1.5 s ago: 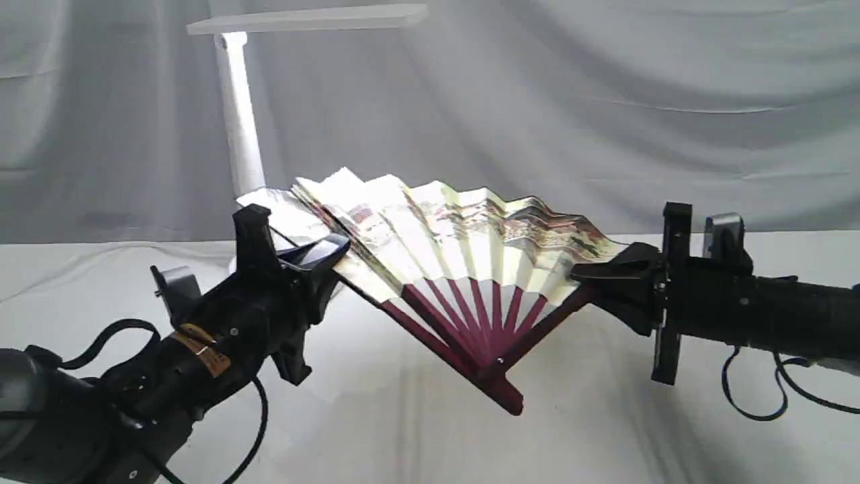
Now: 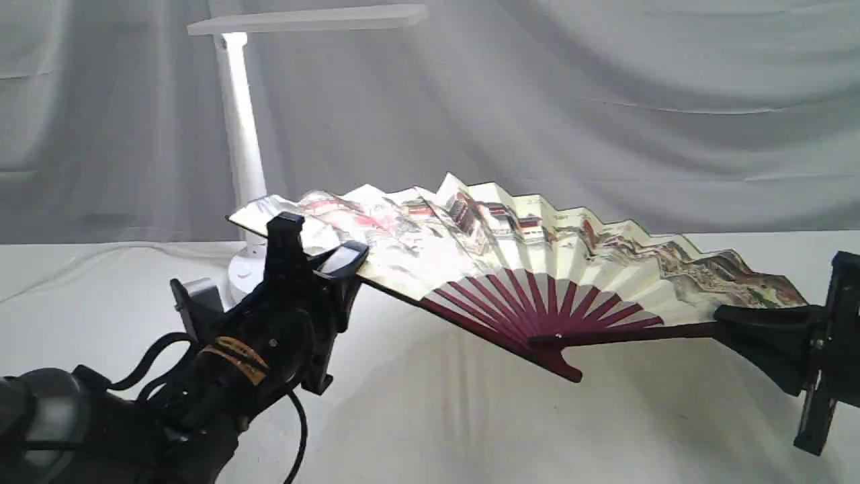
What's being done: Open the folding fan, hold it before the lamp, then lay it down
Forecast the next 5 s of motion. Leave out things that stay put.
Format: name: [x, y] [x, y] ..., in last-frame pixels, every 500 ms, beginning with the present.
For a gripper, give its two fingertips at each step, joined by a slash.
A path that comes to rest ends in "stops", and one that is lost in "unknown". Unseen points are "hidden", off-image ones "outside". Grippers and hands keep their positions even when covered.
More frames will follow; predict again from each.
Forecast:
painted folding fan: [511, 262] [520, 257] [529, 251] [510, 230] [484, 204] [417, 165] [399, 169] [382, 164] [375, 149] [375, 128] [375, 108]
robot's left gripper: [357, 249]/[356, 247] [353, 247]/[353, 244] [363, 250]/[362, 248] [346, 227]/[345, 224] [289, 212]/[288, 210] [237, 193]/[236, 190] [204, 209]/[202, 207] [191, 187]/[189, 184] [170, 163]/[167, 158] [157, 138]/[154, 133] [158, 141]/[155, 137]
robot's right gripper: [719, 320]/[718, 330] [741, 301]/[740, 311] [757, 304]/[756, 314] [761, 265]/[760, 275] [695, 250]/[695, 260] [626, 191]/[627, 201] [602, 183]/[604, 194] [599, 180]/[599, 191] [593, 161]/[594, 174] [607, 109]/[608, 122] [608, 109]/[608, 122]

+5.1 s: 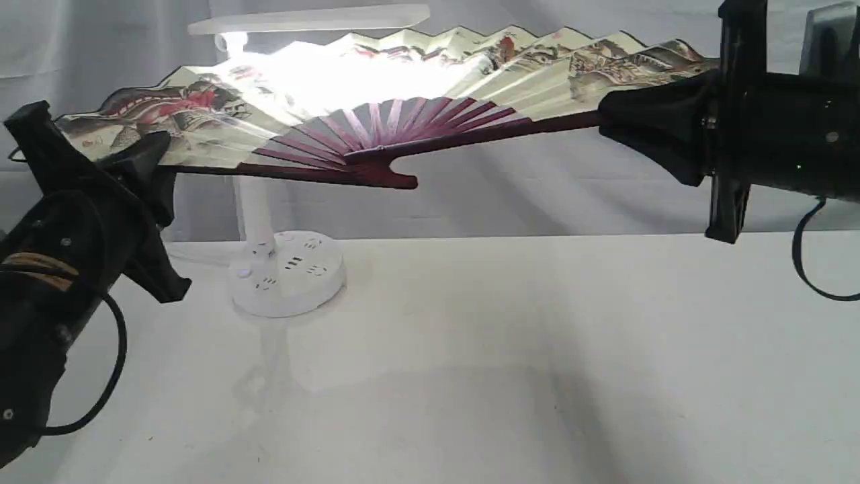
painted folding fan: [375, 104] [375, 105] [375, 106] [375, 106] [370, 133] [387, 206] [446, 261] [509, 264] [537, 284] [546, 301] [555, 305]
robot's left gripper: [159, 143]/[156, 139] [161, 147]/[158, 143] [161, 146]/[158, 142] [161, 146]/[157, 142] [162, 164]/[158, 159] [190, 233]/[187, 228] [259, 298]/[258, 293] [332, 291]/[330, 287] [370, 305]/[369, 301] [383, 321]/[382, 317] [397, 322]/[396, 317]
robot's right gripper: [608, 109]/[609, 123] [610, 110]/[610, 123] [610, 110]/[611, 123] [610, 110]/[611, 123] [608, 118]/[609, 131] [611, 220]/[613, 233] [678, 272]/[680, 284] [741, 265]/[743, 277] [741, 325]/[744, 340] [738, 318]/[741, 332] [751, 323]/[755, 337]

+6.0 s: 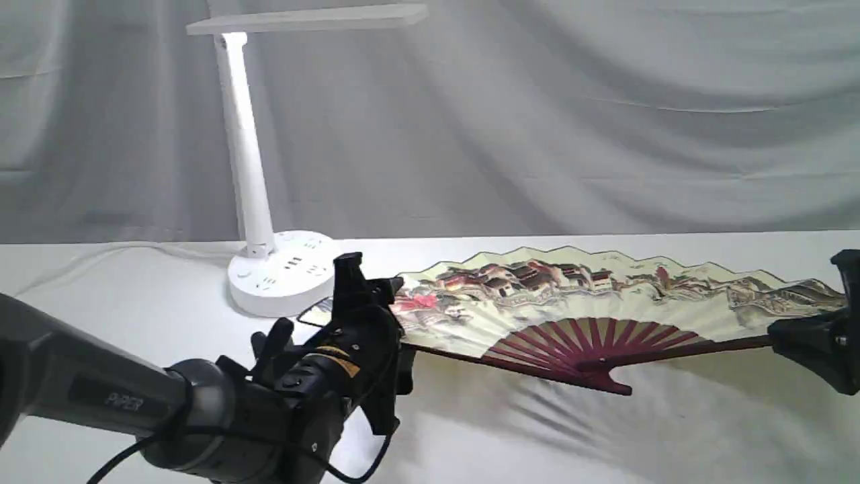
painted folding fan: [575, 312] [597, 308] [615, 308] [614, 321] [613, 331] stops
robot's left gripper: [410, 340]/[397, 282] [399, 330]/[392, 283] [377, 308]/[379, 259] [367, 300]/[385, 255] [374, 322]/[397, 279] [350, 324]/[366, 284] [164, 375]/[195, 349] [150, 389]/[150, 389] [83, 415]/[83, 415] [15, 432]/[15, 432] [6, 444]/[7, 444]
robot's right gripper: [773, 332]/[777, 345] [787, 310]/[790, 318] [791, 310]/[794, 318] [781, 303]/[808, 360] [815, 340]/[855, 397] [767, 343]/[798, 402] [740, 323]/[770, 353] [706, 359]/[731, 368] [739, 384]/[767, 388] [798, 416]/[798, 416] [847, 435]/[847, 435]

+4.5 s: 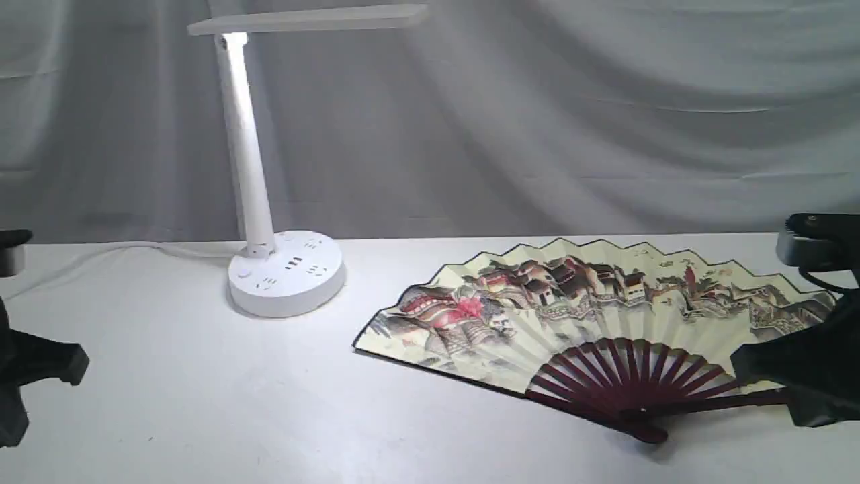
robot's left gripper: [15, 432]/[15, 432] [6, 444]/[7, 444] outside outside outside outside outside outside outside outside outside
robot's right gripper: [798, 416]/[798, 416] [847, 435]/[847, 435] outside outside outside outside outside outside outside outside outside

